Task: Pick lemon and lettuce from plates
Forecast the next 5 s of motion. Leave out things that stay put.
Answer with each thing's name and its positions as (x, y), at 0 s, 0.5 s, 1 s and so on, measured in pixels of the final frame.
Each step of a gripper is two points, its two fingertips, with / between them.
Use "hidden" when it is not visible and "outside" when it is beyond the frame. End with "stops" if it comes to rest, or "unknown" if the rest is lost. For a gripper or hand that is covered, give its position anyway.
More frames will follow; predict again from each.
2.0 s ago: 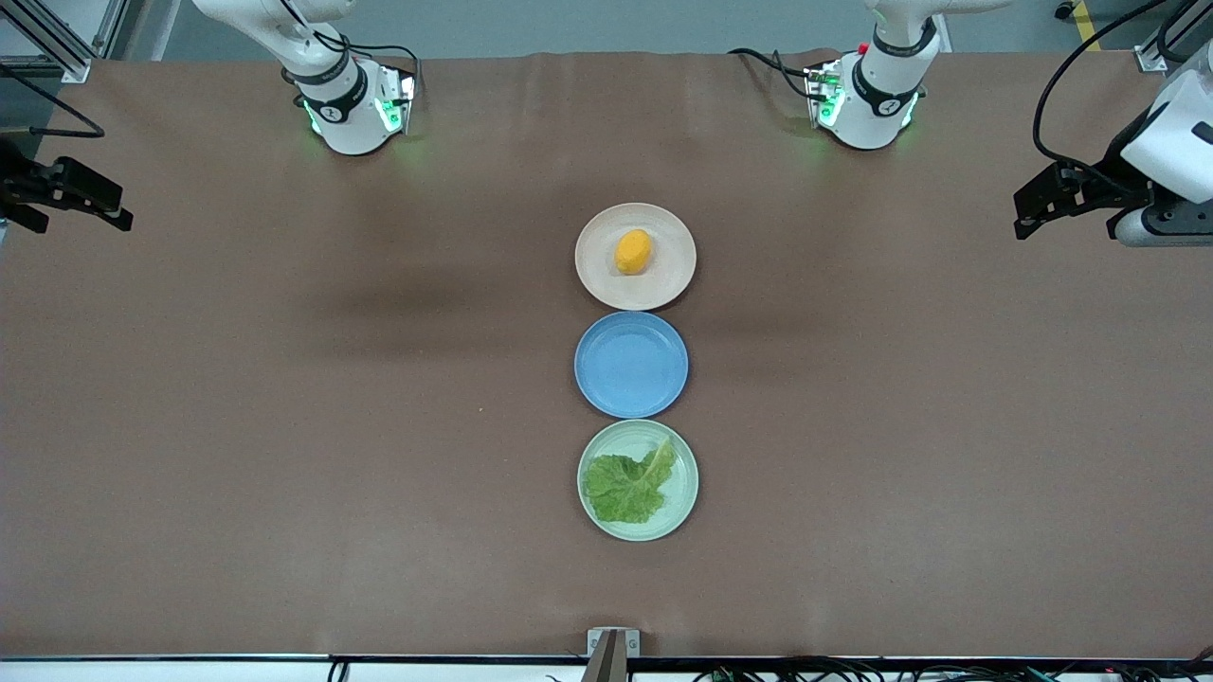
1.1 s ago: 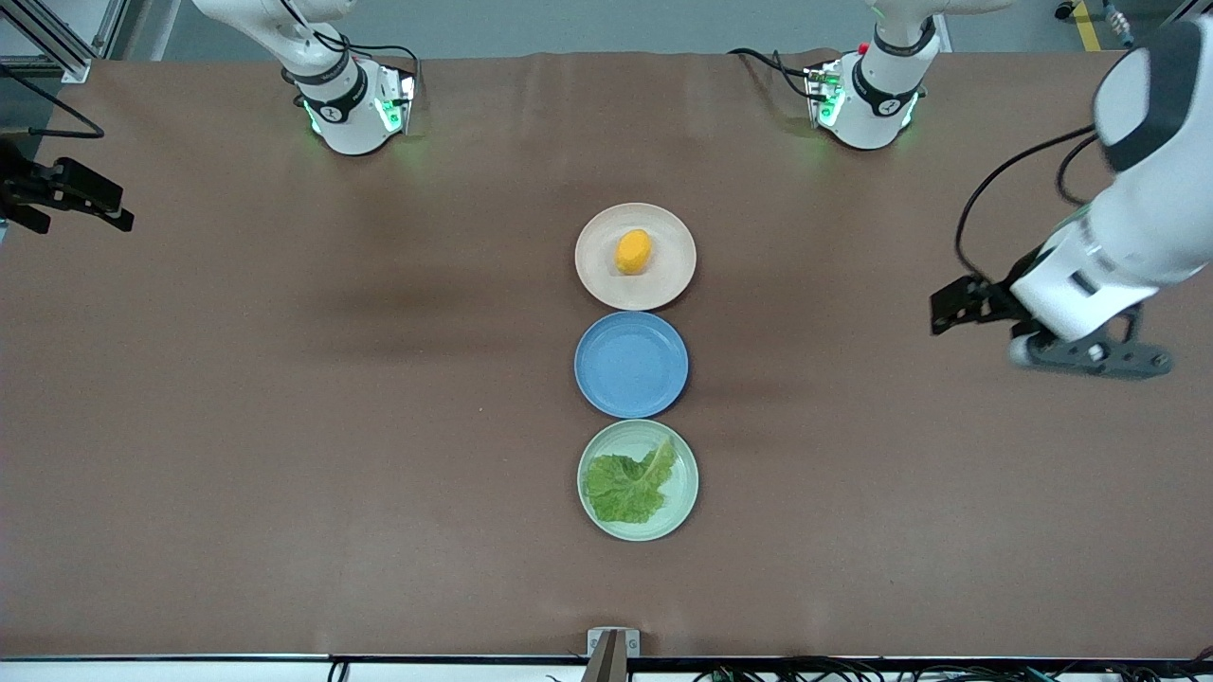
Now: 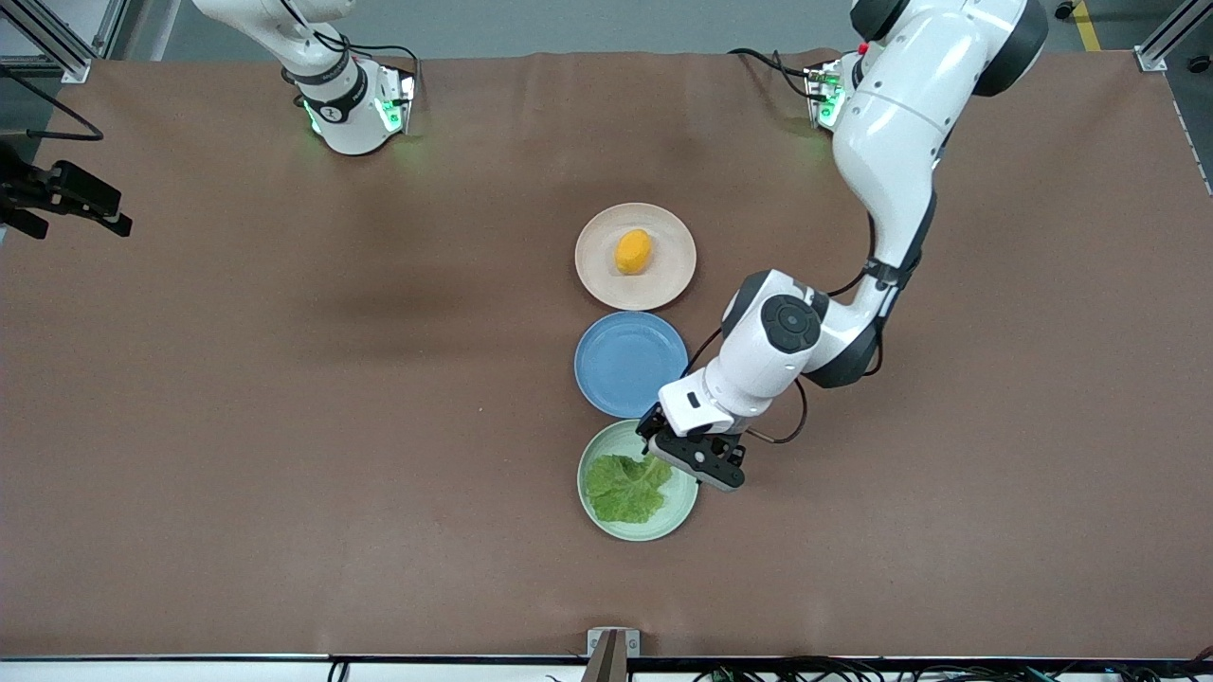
green lettuce leaf: (627, 483) (627, 483) (627, 483) (627, 483) (627, 483) (632, 491) (669, 509) (818, 476) (864, 425) (864, 396) (865, 390)
robot's left gripper: (646, 452)/(696, 479) (641, 457)/(680, 481) (643, 457)/(674, 478) (639, 455)/(666, 474) (645, 460)/(661, 471) (657, 471)/(660, 473) (695, 483)/(697, 485) (848, 441)/(851, 442) (888, 382)/(890, 383) (884, 361)/(886, 362) (872, 366)/(905, 372)
robot's right gripper: (49, 232)/(127, 230) (41, 234)/(120, 232) (92, 275)/(163, 273) (192, 280)/(256, 288) (331, 279)/(391, 298) (457, 258)/(508, 283) (554, 246)/(598, 274) (594, 228)/(634, 255) (611, 245)/(652, 266) stops

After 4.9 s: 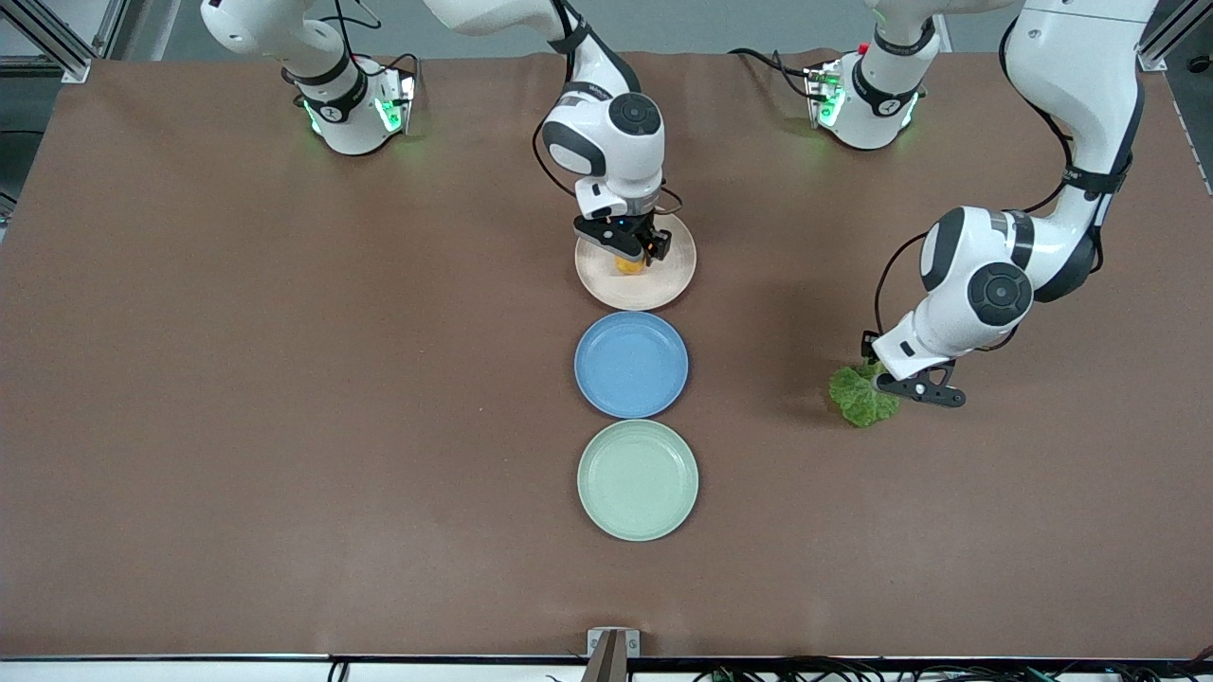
yellow lemon: (631, 254) (624, 263) (513, 331) (348, 389) (338, 385) stops
robot's left gripper: (872, 362)/(899, 367) (897, 385)/(958, 391) (980, 363)/(1058, 365) (1027, 269)/(1115, 268) (1033, 224)/(1116, 223) (1034, 223)/(1116, 222) (1033, 224)/(1115, 222) (1032, 232)/(1114, 232) (1019, 244)/(1101, 246) stops
robot's right gripper: (614, 244)/(649, 261) (615, 258)/(642, 270) (504, 331)/(537, 340) (330, 388)/(365, 391) (320, 386)/(352, 386) (319, 387)/(350, 385) (317, 390)/(348, 388) (307, 391)/(353, 388) (272, 394)/(325, 391) (174, 356)/(237, 355) (106, 338)/(178, 338)

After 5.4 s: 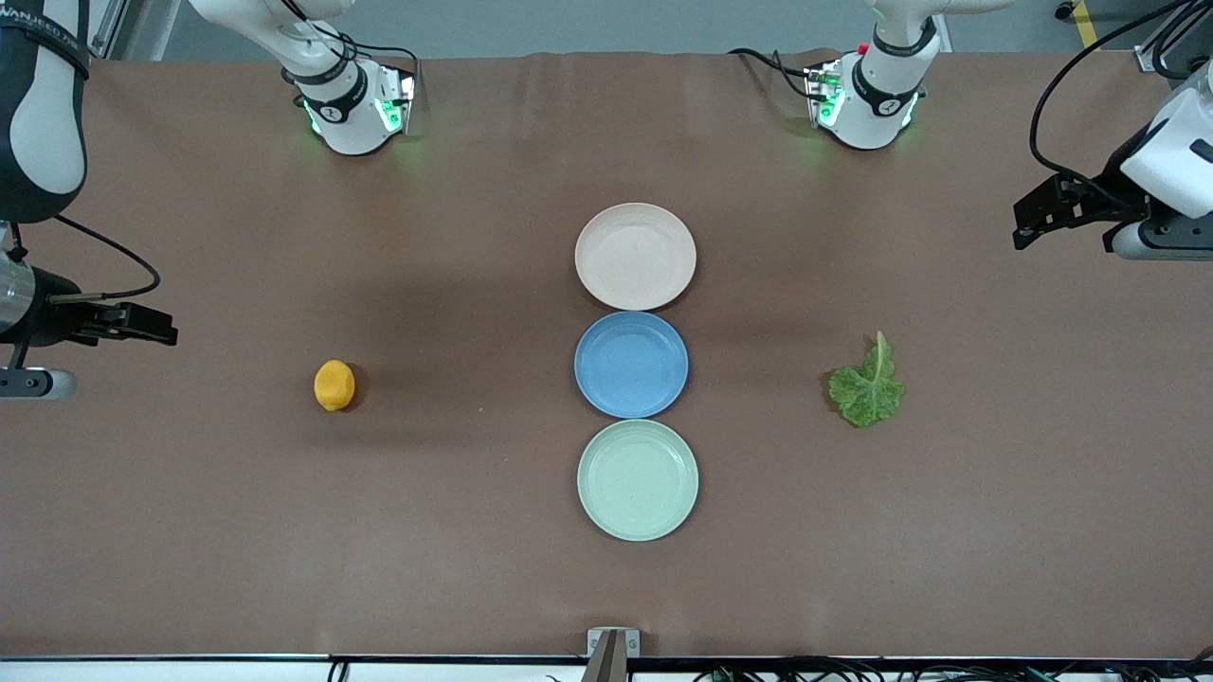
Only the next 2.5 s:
robot's right gripper: (99, 338)/(172, 337) (101, 329)/(174, 328) (69, 313)/(142, 315) (61, 286)/(134, 288) (57, 261)/(130, 262) (47, 236)/(123, 236)

